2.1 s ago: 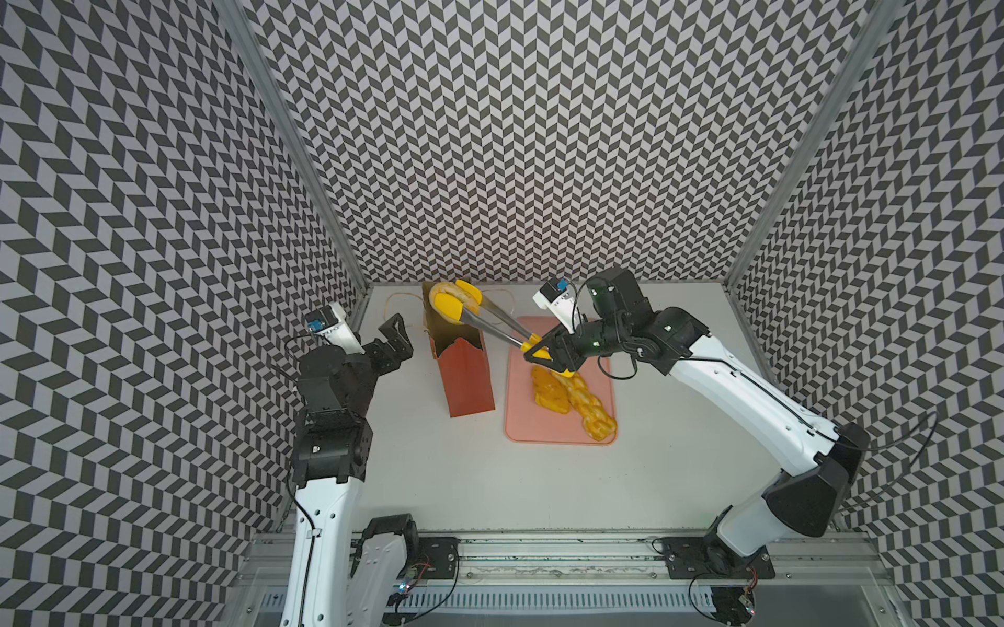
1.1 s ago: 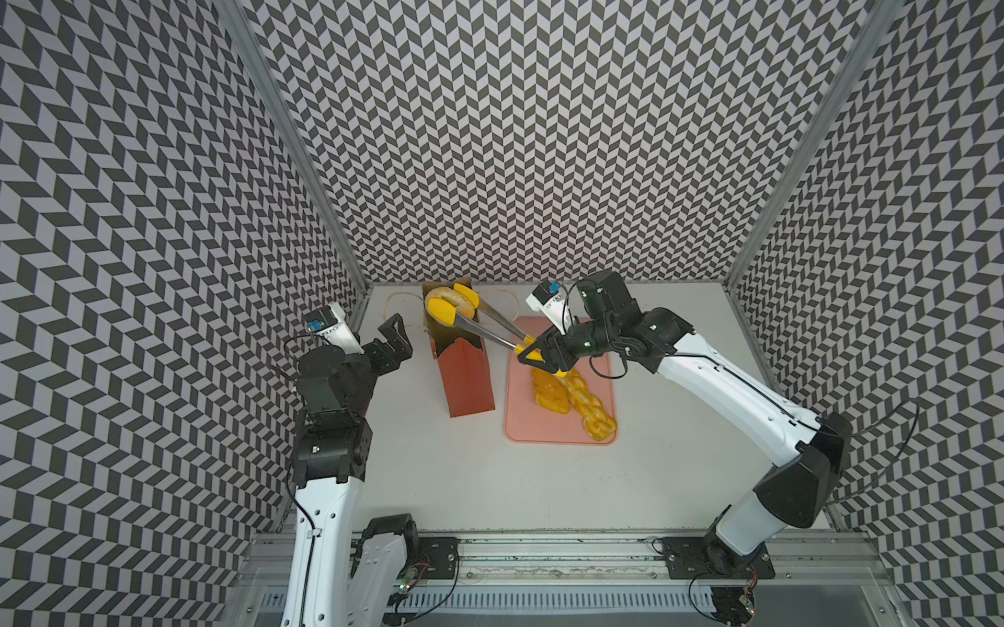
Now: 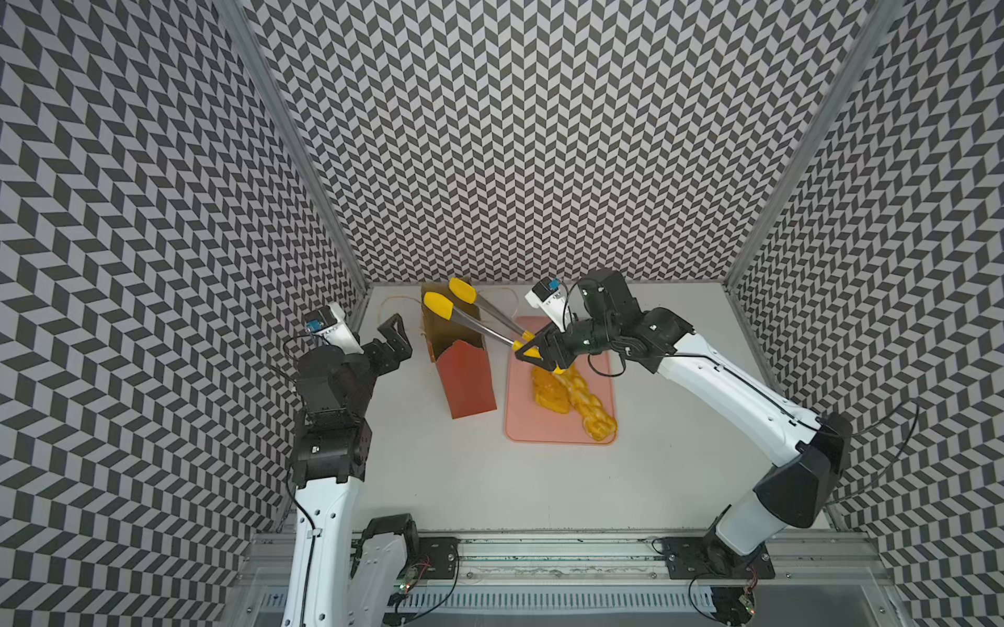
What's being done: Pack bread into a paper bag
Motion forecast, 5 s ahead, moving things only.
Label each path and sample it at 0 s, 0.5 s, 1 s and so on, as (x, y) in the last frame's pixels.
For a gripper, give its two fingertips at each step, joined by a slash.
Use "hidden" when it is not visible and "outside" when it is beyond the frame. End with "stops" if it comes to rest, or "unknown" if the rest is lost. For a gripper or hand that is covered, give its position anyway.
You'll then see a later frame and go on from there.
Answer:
yellow-tipped metal tongs: (497, 326) (515, 278) (567, 309) (588, 388) (586, 416) (574, 421) (573, 412) (584, 412) (582, 418) (569, 429) (568, 421)
robot's right gripper: (517, 355)/(530, 342) (529, 308)/(548, 298) (573, 337)/(595, 331) (592, 411)/(612, 408) (592, 446)/(612, 441) (579, 458)/(598, 452) (576, 439)/(596, 433) (589, 434)/(610, 429) (588, 447)/(609, 442) (576, 461)/(594, 456) (574, 455)/(590, 450)

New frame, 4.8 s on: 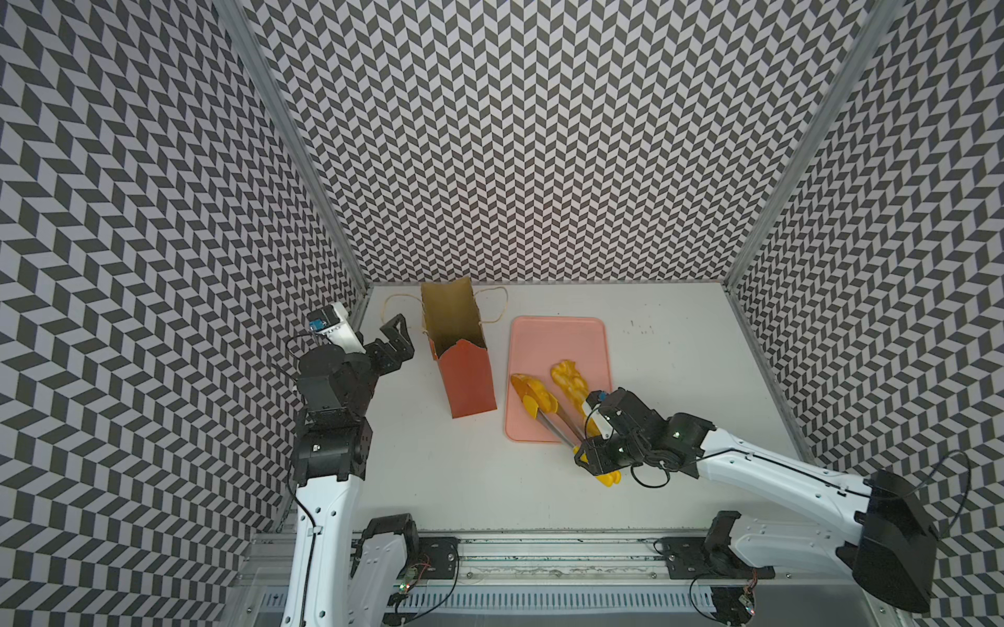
yellow-tipped metal tongs: (569, 429) (566, 411) (564, 361) (551, 313) (516, 309) (512, 290) (504, 309) (496, 334) (496, 335) (496, 335) (496, 327)
short golden pastry: (533, 393) (535, 375) (536, 314) (522, 260) (476, 260) (470, 240) (461, 260) (455, 296) (453, 298) hidden hidden
robot's right gripper: (576, 461)/(594, 456) (572, 439)/(588, 435) (571, 398)/(588, 394) (564, 353)/(582, 347) (534, 349)/(550, 340) (535, 328)/(551, 318) (526, 347)/(541, 338) (520, 372)/(534, 362) stops

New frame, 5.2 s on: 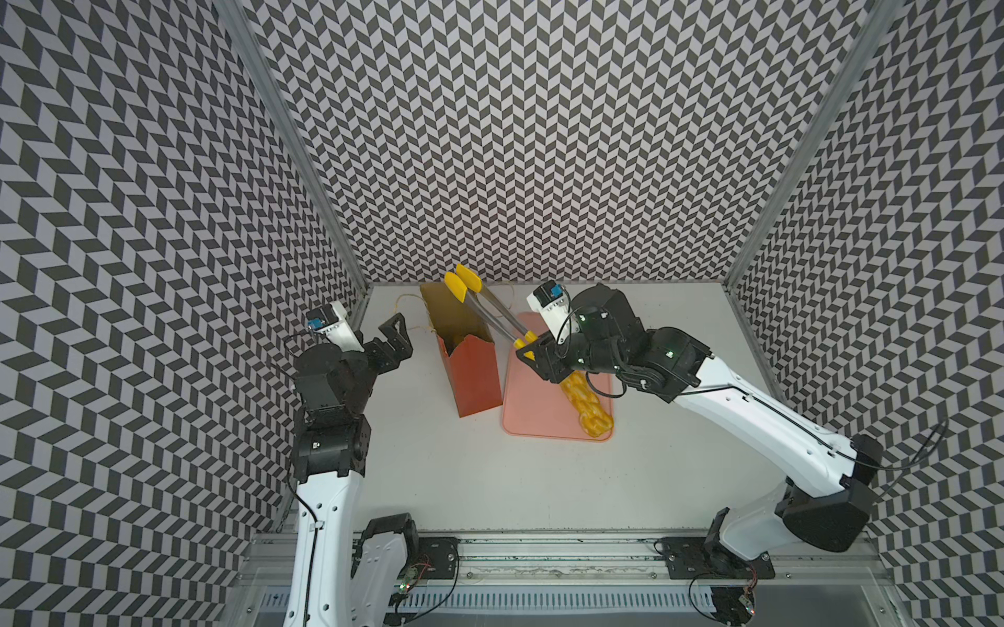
yellow-tipped metal tongs: (497, 313) (538, 313) (593, 378) (602, 423) (601, 428) (599, 429) (599, 430) (600, 430) (600, 431) (601, 427) (604, 418)
robot's right gripper: (518, 354)/(534, 343) (561, 336)/(581, 328) (595, 405)/(614, 401) (606, 449)/(626, 446) (603, 453)/(625, 450) (601, 455)/(624, 452) (599, 456)/(622, 453) (600, 456)/(623, 453) (600, 459)/(623, 456) (599, 453)/(622, 451) (600, 442)/(623, 441)

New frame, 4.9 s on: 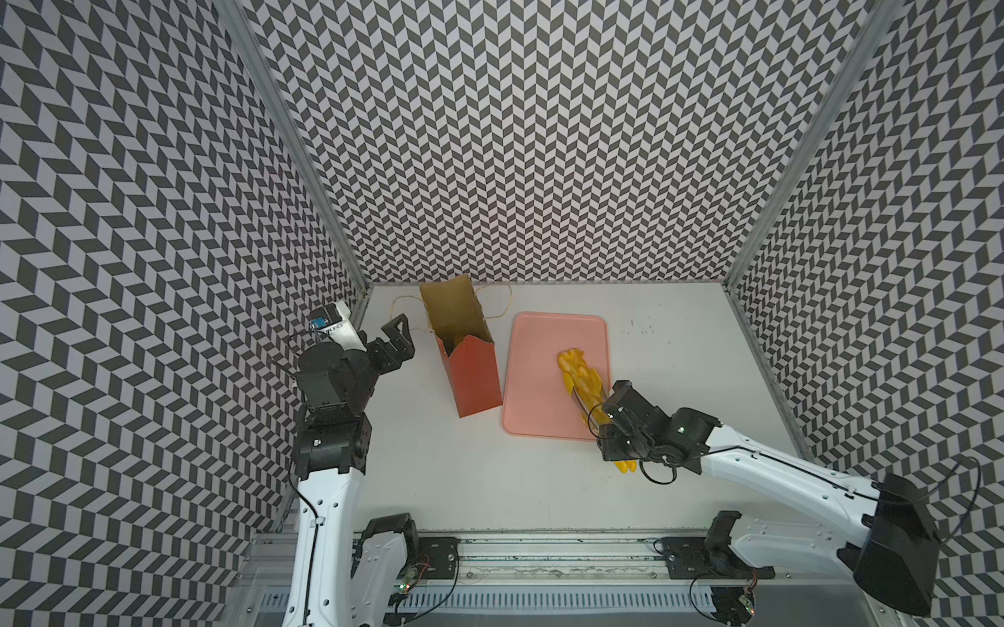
yellow-tipped metal tongs: (602, 419) (608, 416) (607, 415) (603, 414) (588, 382) (568, 328) (537, 276) (504, 268) (481, 270) (473, 292) (477, 316)
long braided bread: (585, 389) (592, 387) (592, 385) (587, 384) (569, 361) (544, 298) (511, 246) (474, 241) (447, 243) (437, 269) (443, 296)
robot's right gripper: (599, 441)/(623, 440) (606, 437)/(631, 437) (604, 440)/(626, 440) (601, 440)/(619, 439) (589, 409)/(606, 407) (570, 351)/(587, 348) (553, 312)/(570, 306) (525, 306)/(540, 298) (504, 308)/(518, 300) (490, 317)/(503, 309) (496, 349)/(509, 341)

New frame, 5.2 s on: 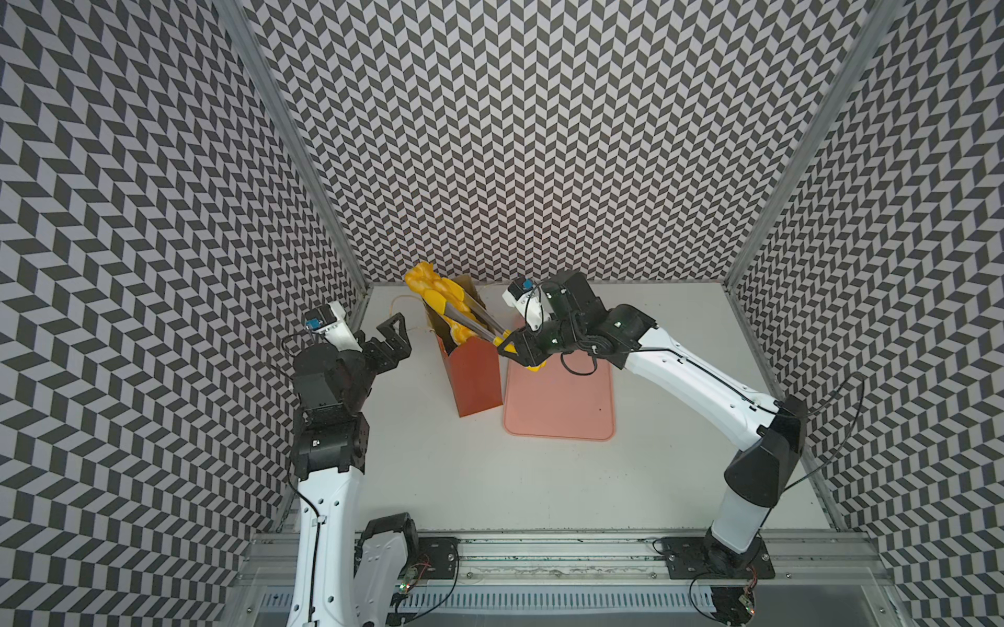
yellow-tipped metal tongs: (480, 324) (486, 324) (488, 321) (488, 320) (490, 316) (518, 290) (573, 277) (621, 320) (640, 345) (643, 343) (645, 332)
robot's right gripper: (499, 350)/(512, 342) (505, 351)/(518, 342) (506, 348)/(522, 338) (506, 352)/(523, 342) (508, 350)/(525, 340) (526, 322)/(544, 313) (579, 303)/(600, 300) (618, 344)/(639, 345) (636, 366)/(654, 369) (631, 357)/(646, 360) (639, 347)/(654, 351)

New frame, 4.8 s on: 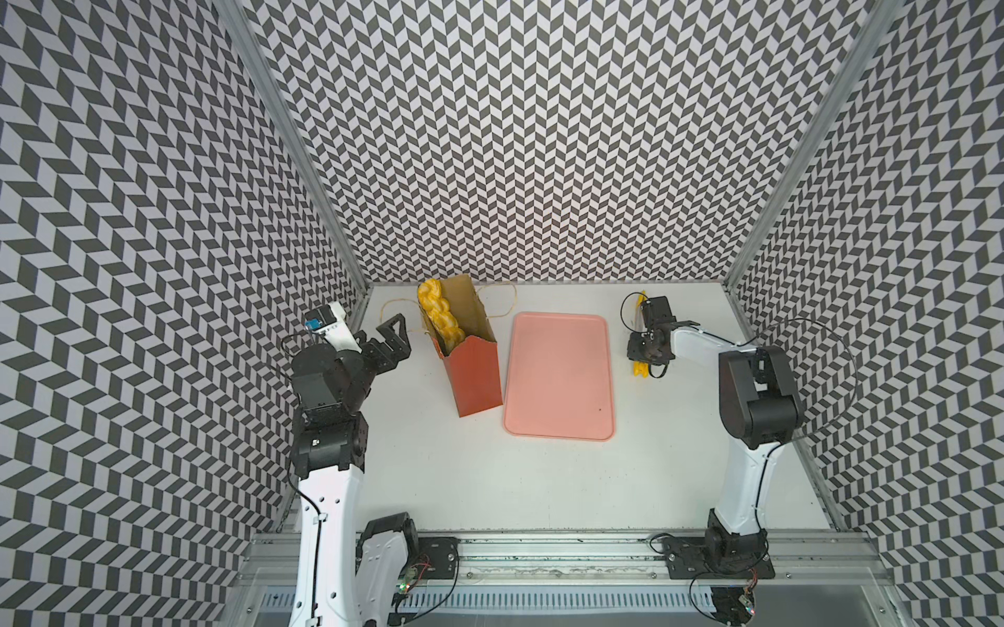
robot's left gripper: (364, 332)/(402, 317) (365, 332)/(402, 317) (365, 332)/(402, 317) (365, 332)/(402, 317) (365, 332)/(402, 317) (365, 332)/(402, 317) (357, 326)/(394, 308) (335, 345)/(366, 311) (327, 384)/(356, 347) (355, 376)/(392, 353) (386, 368)/(423, 357)
robot's right gripper: (634, 352)/(647, 355) (644, 346)/(661, 351) (644, 349)/(664, 354) (643, 356)/(666, 361) (636, 359)/(669, 366) (635, 352)/(671, 360) (634, 320)/(675, 326) (671, 316)/(716, 329) (676, 315)/(722, 329) (668, 328)/(712, 339) (651, 344)/(692, 346)

